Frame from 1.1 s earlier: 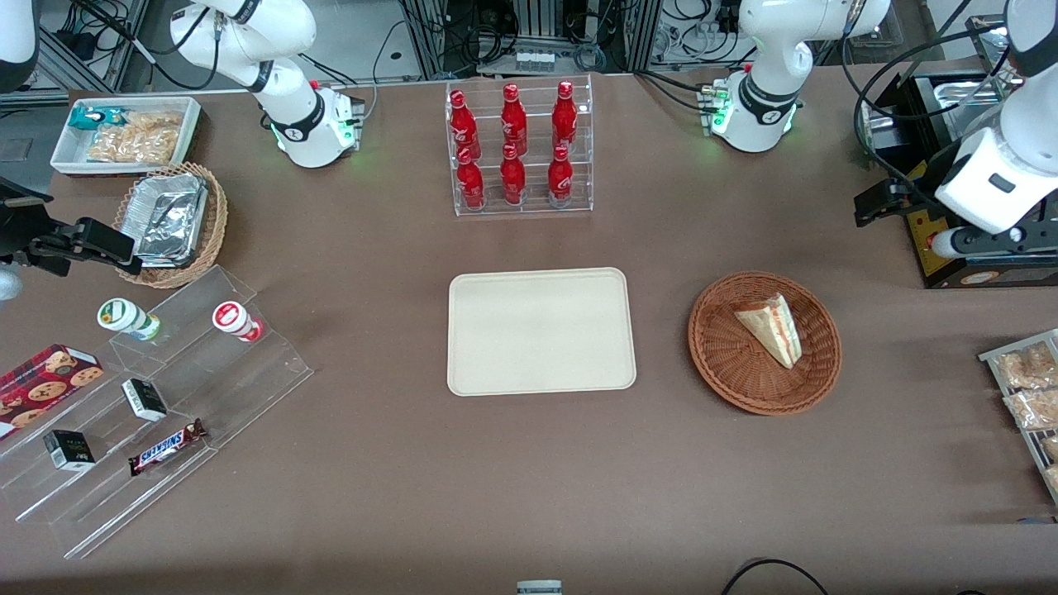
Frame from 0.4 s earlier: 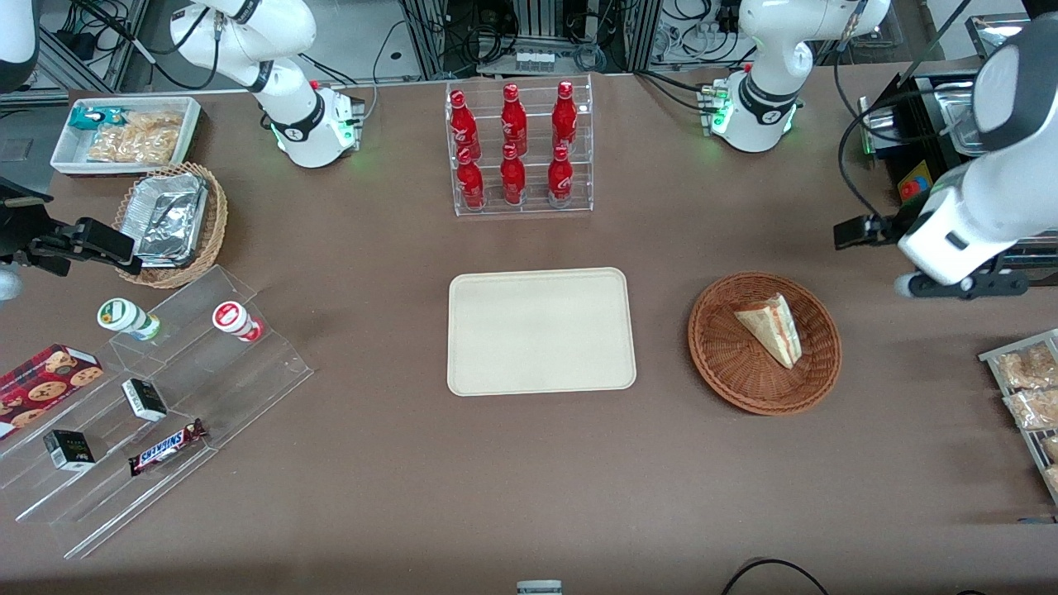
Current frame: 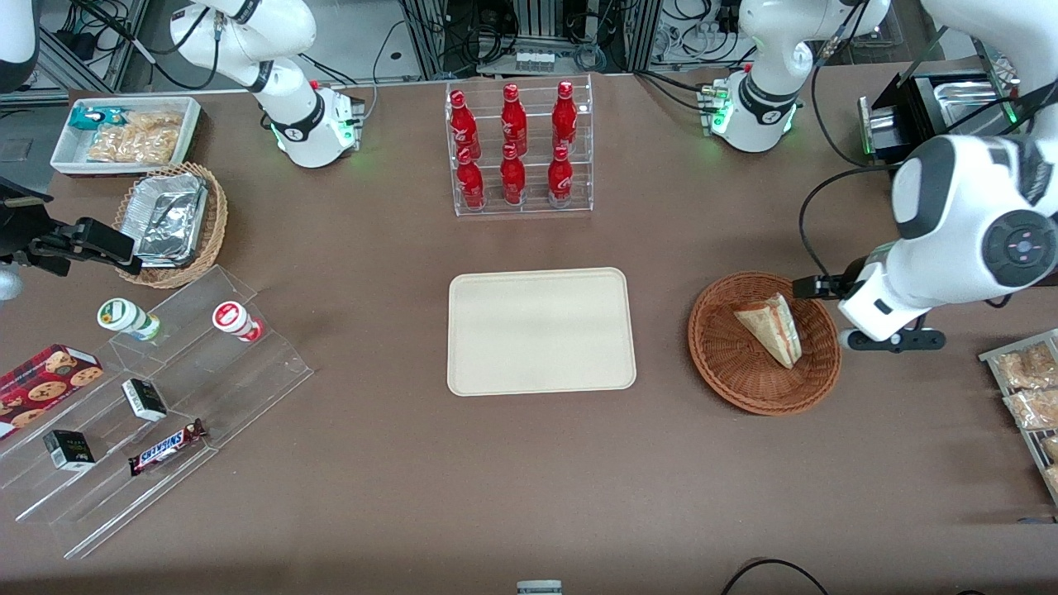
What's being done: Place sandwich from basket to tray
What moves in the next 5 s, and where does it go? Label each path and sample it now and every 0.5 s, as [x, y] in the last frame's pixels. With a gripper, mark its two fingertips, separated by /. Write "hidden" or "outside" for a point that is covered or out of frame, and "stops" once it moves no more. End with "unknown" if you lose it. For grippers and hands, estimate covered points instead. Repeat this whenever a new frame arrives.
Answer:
triangular sandwich: [770, 327] [772, 332] [773, 334] [773, 336] [767, 339] [711, 345] [629, 349] [581, 347] [546, 344] [541, 340] [536, 336]
gripper: [800, 294]/[854, 292] [770, 317]/[816, 307] [768, 318]/[802, 294] [761, 322]/[781, 300] [772, 323]/[781, 319] [711, 316]/[719, 315] [608, 319]/[615, 318] [557, 320]/[565, 319] [537, 318]/[544, 316] [532, 315]/[543, 313] [506, 318]/[549, 309]

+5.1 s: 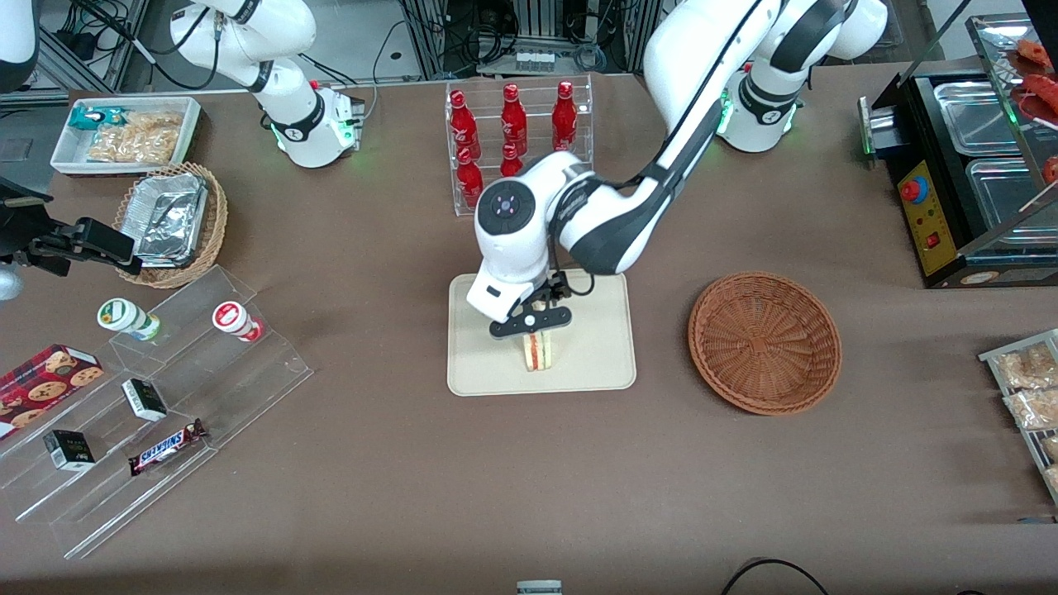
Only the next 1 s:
gripper: [506, 315]/[553, 305] [589, 323]/[638, 304] [700, 314]/[754, 300]

